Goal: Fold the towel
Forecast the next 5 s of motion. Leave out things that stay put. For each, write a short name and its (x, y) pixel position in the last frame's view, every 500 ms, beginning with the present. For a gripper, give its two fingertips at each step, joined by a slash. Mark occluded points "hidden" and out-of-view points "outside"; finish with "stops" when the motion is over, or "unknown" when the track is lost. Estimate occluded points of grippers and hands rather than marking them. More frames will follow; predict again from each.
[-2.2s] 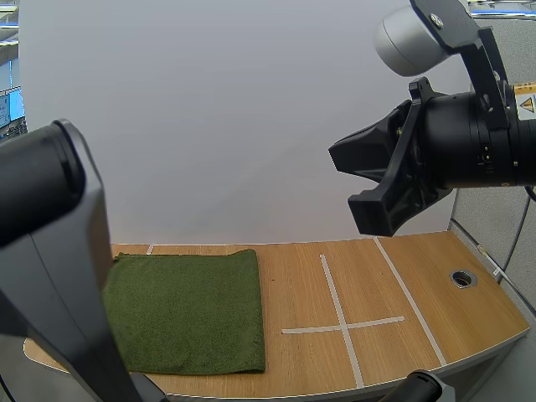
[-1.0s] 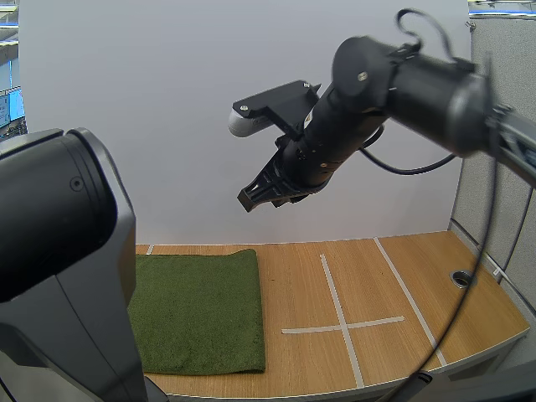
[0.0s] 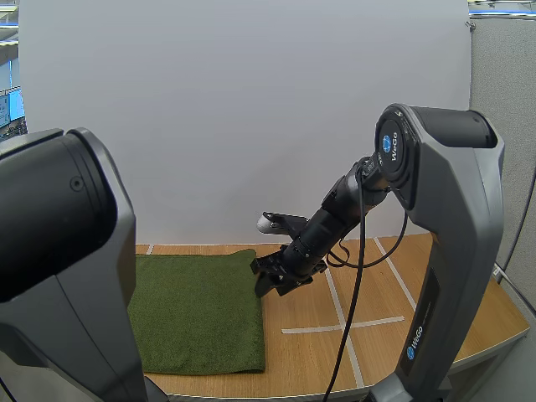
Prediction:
green towel: (179, 311) (179, 311) (179, 311) (183, 311) (199, 309) (233, 308) (278, 307) (294, 307) stops
robot's left gripper: (60, 223)/(60, 223) (60, 223)/(60, 223) (60, 223)/(60, 223) (60, 223)/(60, 223) (60, 223)/(60, 223) (60, 223)/(60, 223) (65, 222)/(65, 222) (70, 222)/(70, 222) (78, 225)/(78, 225) (113, 219)/(113, 219) (173, 250)/(173, 250)
robot's right gripper: (255, 292)/(278, 292) (245, 293)/(271, 293) (238, 298)/(264, 300) (231, 304)/(250, 304) (258, 291)/(259, 291) (314, 280)/(315, 280) (356, 282)/(357, 282) (372, 281)/(373, 281) (359, 283)/(385, 277) (359, 252)/(387, 247) (356, 239)/(383, 238)

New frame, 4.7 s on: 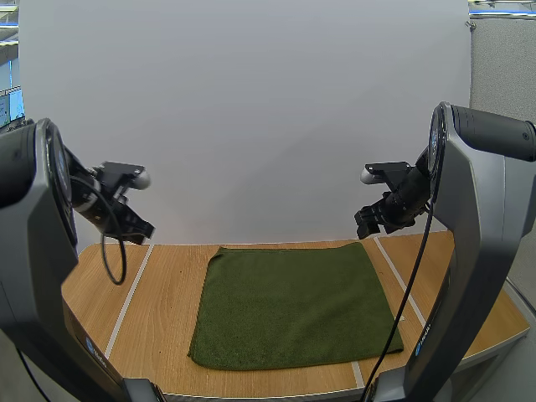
robot's left gripper: (145, 240)/(145, 240) (192, 268)/(192, 268) (204, 279)/(204, 279) (215, 286)/(215, 286) (215, 293)/(215, 293) (217, 283)/(217, 283) (209, 323)/(209, 323) stops
robot's right gripper: (360, 236)/(388, 232) (353, 237)/(380, 238) (353, 238)/(378, 238) (352, 233)/(376, 233) (350, 238)/(373, 239) (350, 244)/(373, 245) (351, 240)/(375, 240) (343, 237)/(366, 237) (344, 243)/(368, 242) (346, 246)/(369, 245) (354, 247)/(364, 247)

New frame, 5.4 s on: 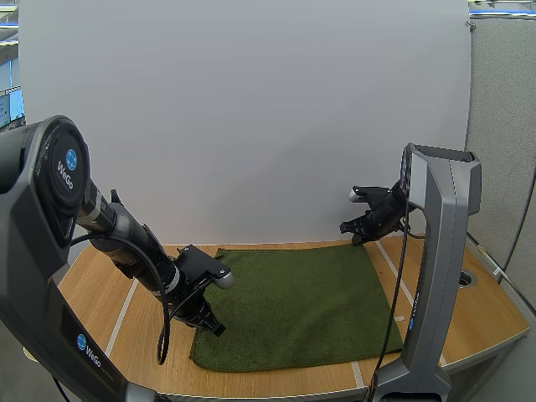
green towel: (294, 307) (293, 307) (287, 306) (271, 306) (262, 305) (253, 304) (251, 307) stops
robot's left gripper: (206, 324)/(206, 324) (206, 324)/(206, 324) (206, 324)/(206, 324) (206, 324)/(206, 324) (205, 323)/(205, 323) (205, 323)/(205, 323) (205, 323)/(205, 323) (205, 323)/(205, 323) (206, 324)/(206, 324) (206, 324)/(206, 324) (205, 296)/(205, 296)
robot's right gripper: (357, 243)/(358, 243) (344, 237)/(344, 237) (303, 227)/(303, 227) (259, 233)/(259, 233) (243, 227)/(244, 227) (220, 227)/(220, 227) (221, 239)/(221, 239) (217, 242)/(217, 242) (202, 247)/(222, 244) (204, 238)/(228, 231) (262, 235)/(265, 234)

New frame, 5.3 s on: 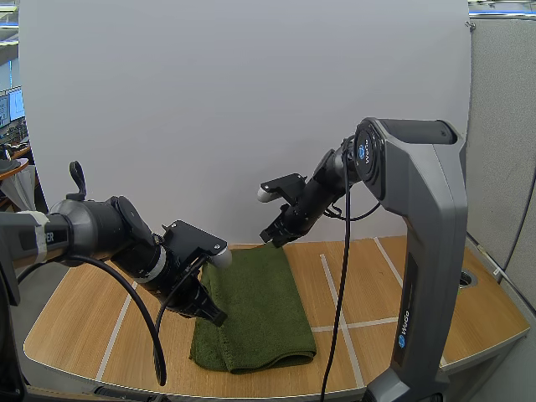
robot's left gripper: (206, 308)/(206, 308) (200, 322)/(213, 328) (213, 337)/(231, 342) (212, 350)/(233, 354) (219, 350)/(239, 354) (211, 352)/(232, 357) (219, 354)/(240, 357) (220, 360)/(240, 362) (231, 356)/(235, 356) (232, 354)/(232, 354) (219, 336)/(219, 336)

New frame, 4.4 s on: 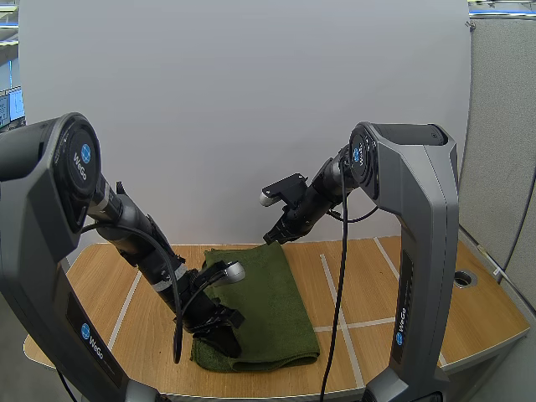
robot's left gripper: (233, 355)/(233, 355) (220, 339)/(220, 339) (212, 335)/(213, 336) (205, 338)/(206, 339) (206, 338)/(206, 338) (208, 337)/(208, 338) (197, 341)/(198, 341) (192, 346)/(192, 346) (186, 343)/(198, 350) (182, 317)/(202, 329) (181, 282)/(200, 295)
robot's right gripper: (280, 240)/(280, 240) (280, 240)/(280, 240) (280, 241)/(280, 241) (282, 242)/(282, 242) (277, 239)/(277, 239) (275, 250)/(275, 250) (279, 252)/(279, 252) (279, 252)/(279, 252) (279, 252)/(279, 252) (280, 248)/(280, 248) (303, 239)/(303, 239)

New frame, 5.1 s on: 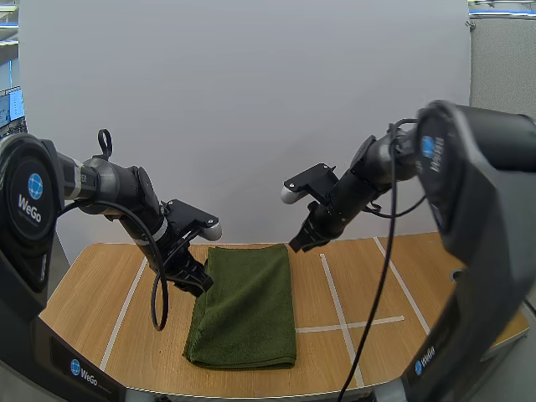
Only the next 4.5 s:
robot's left gripper: (182, 279)/(201, 292) (200, 272)/(218, 279) (205, 273)/(222, 278) (200, 269)/(218, 274) (206, 279)/(223, 283) (207, 276)/(224, 280) (209, 278)/(226, 282) (209, 279)/(226, 283) (210, 279)/(226, 283) (218, 280)/(219, 281)
robot's right gripper: (303, 242)/(303, 242) (300, 293)/(300, 293) (288, 324)/(288, 324) (286, 343)/(286, 343) (291, 363)/(291, 363) (292, 363)/(292, 363) (284, 340)/(284, 340) (287, 354)/(287, 354) stops

